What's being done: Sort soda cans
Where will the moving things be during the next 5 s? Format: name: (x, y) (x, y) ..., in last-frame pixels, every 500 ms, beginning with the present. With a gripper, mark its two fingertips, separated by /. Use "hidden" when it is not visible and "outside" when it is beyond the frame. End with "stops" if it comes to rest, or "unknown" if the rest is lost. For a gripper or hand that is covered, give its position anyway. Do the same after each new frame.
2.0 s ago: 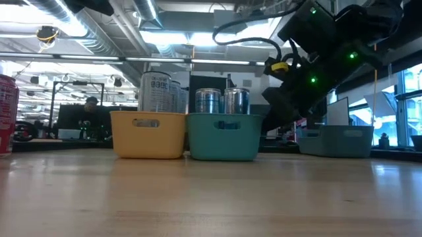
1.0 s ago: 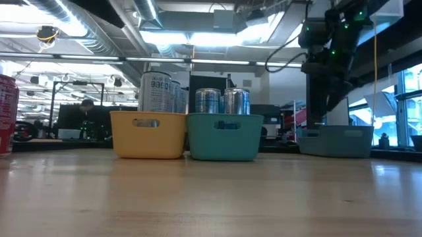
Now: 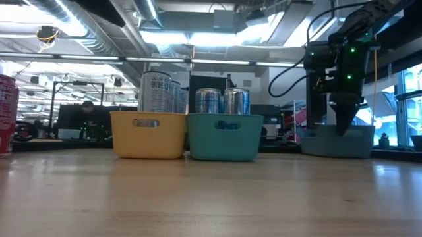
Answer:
dark green plastic basket: (338, 141) (336, 139) (312, 135) (299, 137) stops
robot's right gripper: (339, 135)/(340, 134) (322, 130)/(322, 130) (304, 114)/(303, 114) (286, 127)/(285, 128) (288, 67)/(284, 75) (347, 5)/(343, 22) outside/(416, 14) outside outside outside outside

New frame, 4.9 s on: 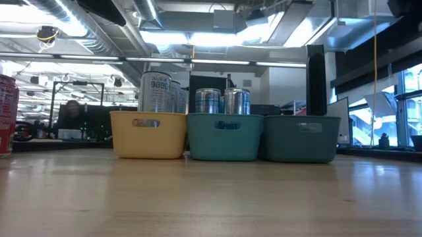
red Coca-Cola can: hidden hidden hidden hidden (328, 67) (303, 90) (297, 122) (294, 128) stops
robot's left gripper: (126, 25)/(126, 25) (127, 25)/(127, 24) (127, 24)/(127, 24) (127, 24)/(127, 24) (127, 24)/(127, 24) (127, 24)/(127, 24) (127, 24)/(127, 24) (127, 24)/(127, 24) (127, 25)/(126, 25) (128, 27)/(128, 27) (90, 48)/(85, 36)
robot's right gripper: outside outside outside outside (368, 38)/(378, 55) (301, 71)/(314, 77) (290, 108)/(304, 108) (285, 117)/(300, 116) (282, 83)/(297, 85) (278, 35)/(289, 47) (276, 43)/(290, 55)

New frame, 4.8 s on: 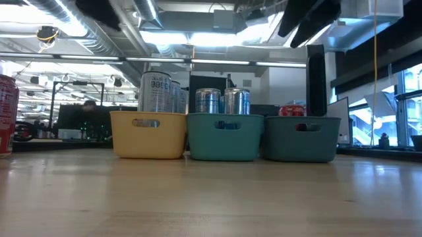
red Coca-Cola can: (3, 116) (3, 116) (3, 116) (2, 116) (3, 116) (6, 116) (29, 115) (43, 115) (50, 115) (74, 101) (124, 66)
robot's left gripper: (125, 29)/(125, 23) (51, 56)/(42, 49) (13, 69)/outside outside outside outside (43, 103)/(16, 91) (51, 104)/(29, 91) (62, 109)/(41, 96) (70, 119)/(48, 111) (106, 69)/(94, 46)
robot's right gripper: (280, 38)/(292, 48) (267, 44)/(283, 57) (268, 45)/(283, 57) (267, 44)/(282, 56) (265, 42)/(280, 55) (264, 42)/(280, 55) (265, 43)/(280, 55) (264, 42)/(280, 55) (264, 42)/(280, 54) (265, 42)/(280, 55) (283, 31)/(294, 49)

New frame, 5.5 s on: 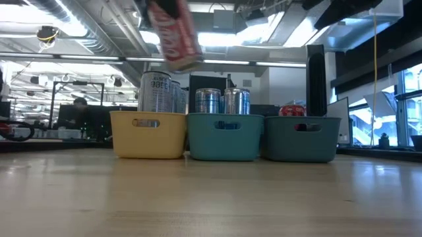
red Coca-Cola can: (173, 32) (230, 48) (266, 61) (268, 100) (266, 114) (265, 119) (271, 123) (279, 126) stops
robot's left gripper: (175, 41)/(175, 20) (228, 54)/(234, 43) (260, 65)/(269, 60) (261, 96)/(270, 97) (261, 109)/(273, 108) (260, 112)/(270, 113) (259, 111)/(270, 113) (261, 96)/(272, 96) (231, 32)/(237, 21) (163, 39)/(167, 23) (135, 39)/(136, 24)
robot's right gripper: (305, 11)/(317, 30) (310, 3)/(322, 16) (309, 2)/(328, 23) (302, 2)/(322, 23) (298, 4)/(319, 24) (297, 7)/(318, 26) (296, 7)/(318, 25) (298, 8)/(319, 27) (301, 5)/(322, 33) (274, 37)/(297, 50) (306, 102)/(311, 103)

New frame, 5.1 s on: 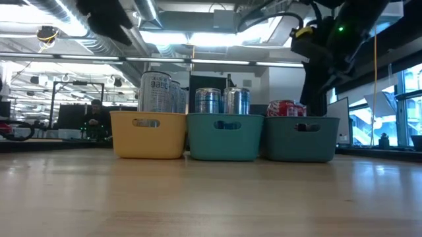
red Coca-Cola can: (280, 126) (280, 126) (280, 126) (280, 126) (277, 127) (274, 129) stops
robot's left gripper: (133, 43)/(133, 28) (126, 58)/(125, 44) (130, 54)/(129, 39) (132, 52)/(130, 38) (132, 52)/(130, 38) (132, 51)/(130, 39) (133, 51)/(130, 38) (133, 51)/(130, 38) (133, 51)/(129, 38) (123, 41)/(105, 17) (127, 40)/(109, 19)
robot's right gripper: (303, 104)/(306, 104) (306, 110)/(306, 110) (303, 122)/(303, 122) (286, 123)/(286, 123) (275, 126)/(276, 126) (299, 127)/(299, 127) (277, 127)/(277, 126) (276, 134)/(276, 134) (270, 127)/(270, 126) (249, 64)/(249, 64) (245, 44)/(245, 44)

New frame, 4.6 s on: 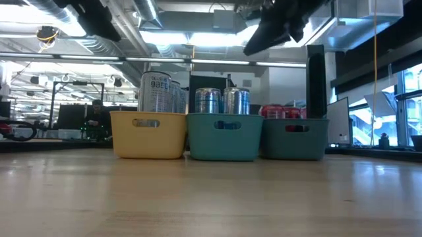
red Coca-Cola can: hidden hidden hidden hidden hidden hidden hidden (91, 25) (145, 21) (174, 13) (180, 70)
robot's left gripper: (121, 40)/(104, 14) (131, 38)/(109, 19) (31, 38)/outside outside outside outside outside (5, 39)/outside (144, 27)/(130, 3) (186, 6)/outside (189, 67)/(186, 41)
robot's right gripper: (246, 56)/(246, 56) (245, 44)/(245, 44) (248, 39)/(248, 39) (248, 39)/(248, 39) (248, 40)/(249, 40) (249, 40)/(249, 40) (248, 40)/(248, 40) (230, 31)/(233, 35) (208, 15)/(214, 32) (187, 41)/(195, 54) (265, 56)/(267, 68)

